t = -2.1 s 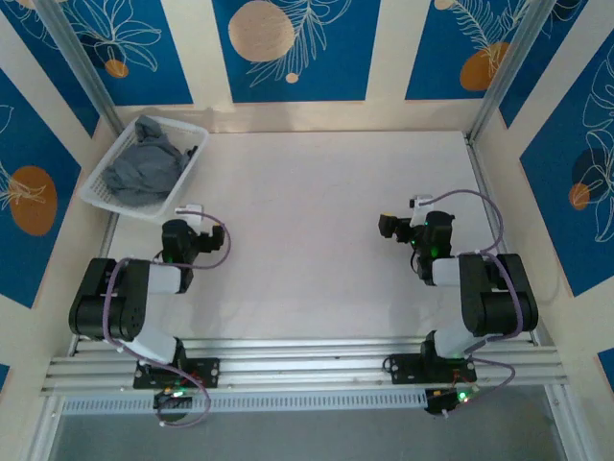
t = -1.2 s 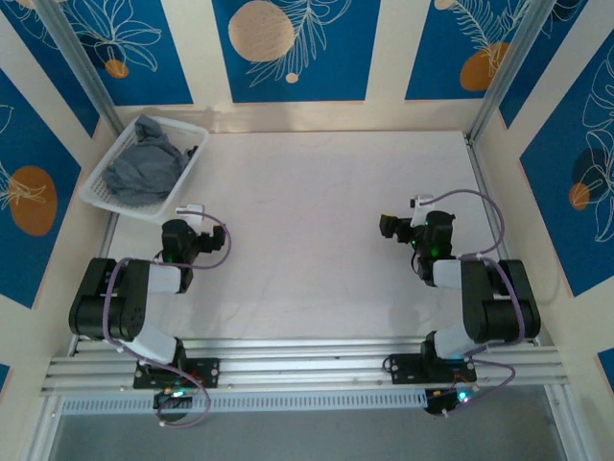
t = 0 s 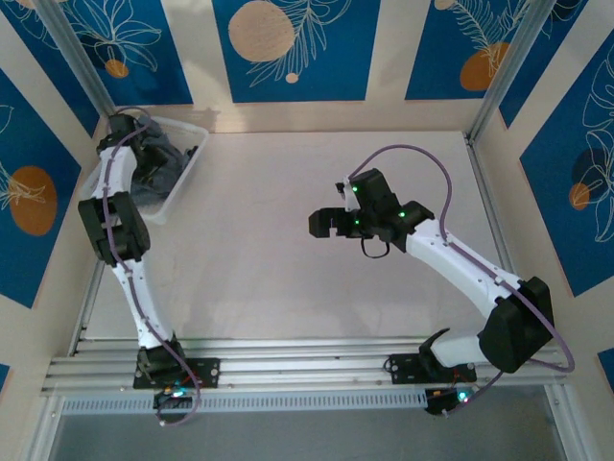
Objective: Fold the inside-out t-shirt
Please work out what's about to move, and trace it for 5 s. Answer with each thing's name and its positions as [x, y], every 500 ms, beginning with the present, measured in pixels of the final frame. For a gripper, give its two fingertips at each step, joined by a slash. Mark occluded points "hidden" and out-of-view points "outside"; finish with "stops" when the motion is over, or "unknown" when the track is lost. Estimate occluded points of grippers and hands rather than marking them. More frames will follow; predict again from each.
grey t-shirt: [149, 168] [175, 108] [293, 211] [303, 228] [303, 228] [304, 221] [312, 214] [321, 208] [328, 207] [324, 221] [321, 230]
robot's left gripper: [151, 175]/[162, 164] [173, 57]/[173, 57] [224, 158]/[244, 152] [225, 224]/[249, 219] [247, 247]/[257, 245] [243, 218]/[243, 218] [182, 156]/[182, 156] [77, 103]/[77, 103] [158, 72]/[158, 72] [203, 129]/[230, 118] [261, 188]/[287, 205]
robot's right gripper: [313, 225]/[344, 224] [317, 218]/[348, 218] [356, 201]/[386, 212] [324, 214]/[355, 221] [374, 203]/[398, 213] [389, 188]/[389, 189] [434, 149]/[435, 150] [551, 109]/[552, 110] [499, 70]/[499, 70] [414, 110]/[434, 131] [362, 220]/[385, 235]

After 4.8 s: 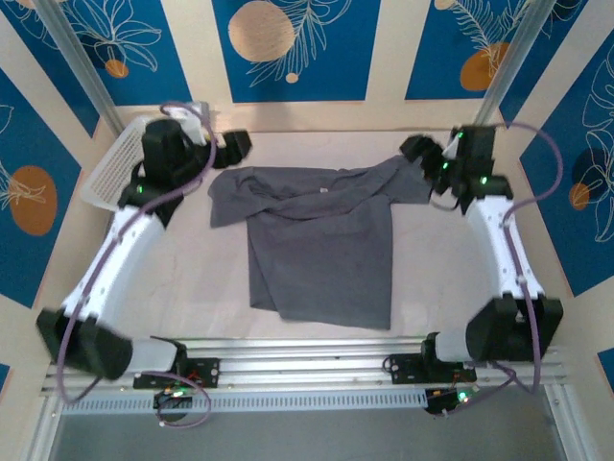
robot's left gripper: [218, 138]/[247, 135] [271, 256]/[288, 289] [234, 260]/[251, 299] [238, 259]/[255, 298] [271, 266]/[290, 295] [280, 261]/[296, 280] [295, 270]/[295, 270] [293, 258]/[293, 258] [279, 253]/[279, 253] [291, 258]/[310, 285] [289, 244]/[308, 260]
robot's right gripper: [404, 148]/[423, 169] [312, 304]/[341, 299] [293, 323]/[309, 311] [309, 298]/[309, 298] [312, 287]/[313, 286] [306, 288]/[307, 288] [307, 290]/[313, 288] [295, 293]/[316, 277] [344, 276]/[357, 273] [330, 261]/[331, 261] [338, 257]/[338, 257]

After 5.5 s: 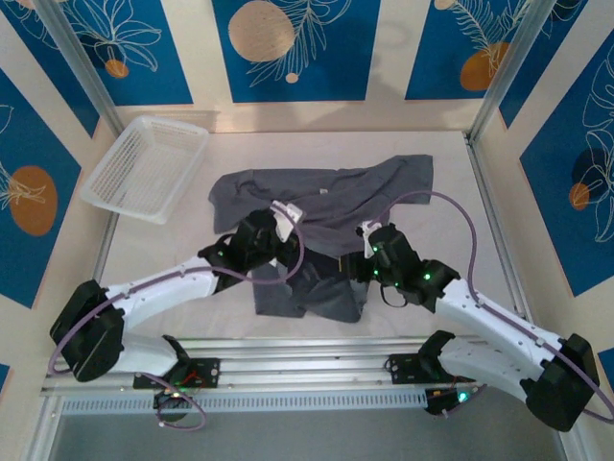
grey t-shirt: [319, 225] [320, 222] [321, 220] [323, 216] [330, 203] [336, 191] [345, 184] [353, 180] [354, 181] [352, 208] [347, 218]
robot's left gripper: [300, 232]/[300, 233] [307, 221]/[308, 221] [311, 208]/[311, 208] [323, 186]/[323, 186] [337, 146]/[338, 146] [352, 125]/[352, 125] [380, 144]/[380, 144] [356, 160]/[356, 160] [389, 187]/[389, 187] [397, 196]/[397, 196] [388, 198]/[388, 198]
robot's right gripper: [344, 260]/[355, 257] [302, 271]/[302, 271] [330, 212]/[331, 212] [318, 213]/[319, 213] [321, 210]/[322, 209] [313, 194]/[314, 193] [312, 204]/[313, 204] [315, 204]/[316, 204] [331, 182]/[332, 182] [328, 202]/[354, 203] [331, 214]/[343, 211]

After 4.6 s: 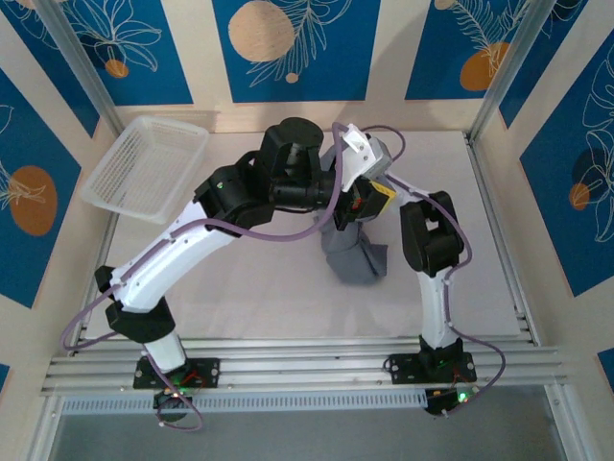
grey t-shirt: [351, 213] [346, 219] [343, 230] [341, 241] [340, 230] [357, 205] [377, 203] [352, 243] [341, 259] stops
robot's left gripper: [395, 197]/[395, 198] [385, 193]/[385, 194] [273, 144]/[273, 144] [252, 216]/[276, 216] [326, 224]/[339, 232] [329, 269]/[330, 269] [293, 238]/[308, 244] [274, 220]/[290, 221] [309, 246]/[324, 249] [329, 257]/[337, 257] [322, 224]/[322, 224]
robot's right gripper: [325, 208]/[355, 207] [337, 213]/[339, 212] [329, 226]/[329, 226] [340, 196]/[340, 196] [338, 190]/[338, 190] [397, 135]/[397, 135] [359, 145]/[360, 146] [319, 255]/[331, 254] [332, 239]/[353, 238] [338, 230]/[339, 230] [380, 206]/[380, 207]

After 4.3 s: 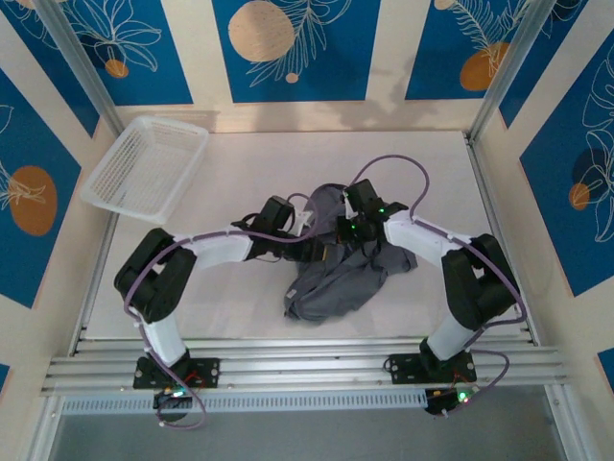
grey t-shirt: [341, 259] [339, 256] [338, 254] [337, 251] [338, 250] [339, 249] [333, 256] [328, 263] stops
robot's left gripper: [317, 256]/[326, 256] [334, 254]/[334, 254] [312, 201]/[312, 201] [305, 211]/[305, 211] [296, 208]/[296, 208] [293, 206]/[293, 206] [266, 200]/[266, 200] [250, 210]/[272, 211] [305, 221]/[315, 227] [315, 219]/[315, 219] [306, 215]/[306, 215]
robot's right gripper: [341, 232]/[342, 232] [345, 225]/[345, 225] [366, 200]/[369, 201] [332, 234]/[359, 230] [320, 236]/[346, 225] [318, 219]/[339, 207] [322, 233]/[324, 233] [322, 218]/[323, 217] [322, 214]/[323, 214] [321, 217]/[321, 217] [338, 226]/[349, 226]

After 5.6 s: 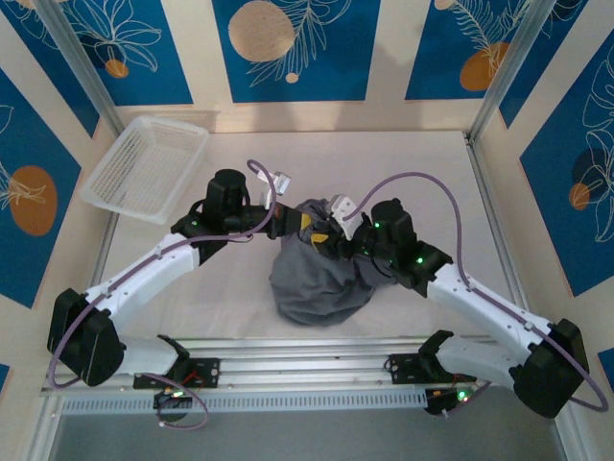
robot's left gripper: [309, 219]/[309, 219] [308, 221]/[308, 221] [308, 220]/[308, 220] [293, 212]/[297, 213] [281, 211]/[290, 215] [313, 214]/[328, 225] [316, 221]/[316, 222] [315, 184]/[315, 184] [315, 178]/[315, 178] [302, 169]/[302, 169] [301, 166]/[301, 166]
robot's right gripper: [315, 234]/[330, 213] [342, 210]/[362, 189] [321, 225]/[328, 212] [323, 198]/[323, 198] [335, 193]/[337, 193] [377, 217]/[389, 225] [377, 218]/[392, 227] [328, 213]/[342, 210] [297, 219]/[305, 214] [304, 235]/[321, 222] [305, 205]/[316, 196]

